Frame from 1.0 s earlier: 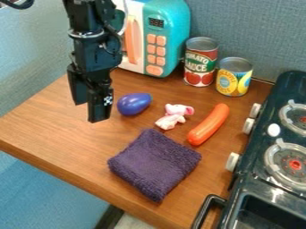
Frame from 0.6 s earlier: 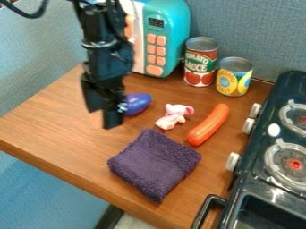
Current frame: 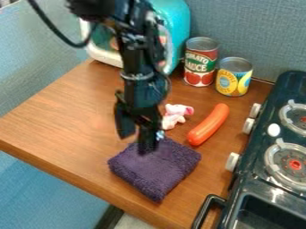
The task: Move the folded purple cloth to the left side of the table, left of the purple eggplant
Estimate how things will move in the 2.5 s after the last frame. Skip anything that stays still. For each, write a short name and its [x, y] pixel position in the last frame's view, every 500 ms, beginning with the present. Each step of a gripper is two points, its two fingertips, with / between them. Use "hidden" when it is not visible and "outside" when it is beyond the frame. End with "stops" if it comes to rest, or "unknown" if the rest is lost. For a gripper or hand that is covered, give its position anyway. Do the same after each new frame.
folded purple cloth: [154, 164] [151, 165] [135, 168] [88, 163] [67, 148] [59, 137]
black robot gripper: [126, 137]/[147, 153] [144, 147]/[168, 165] [127, 156]/[150, 175] [80, 151]/[103, 169] [60, 137]/[81, 153] [52, 126]/[72, 141]

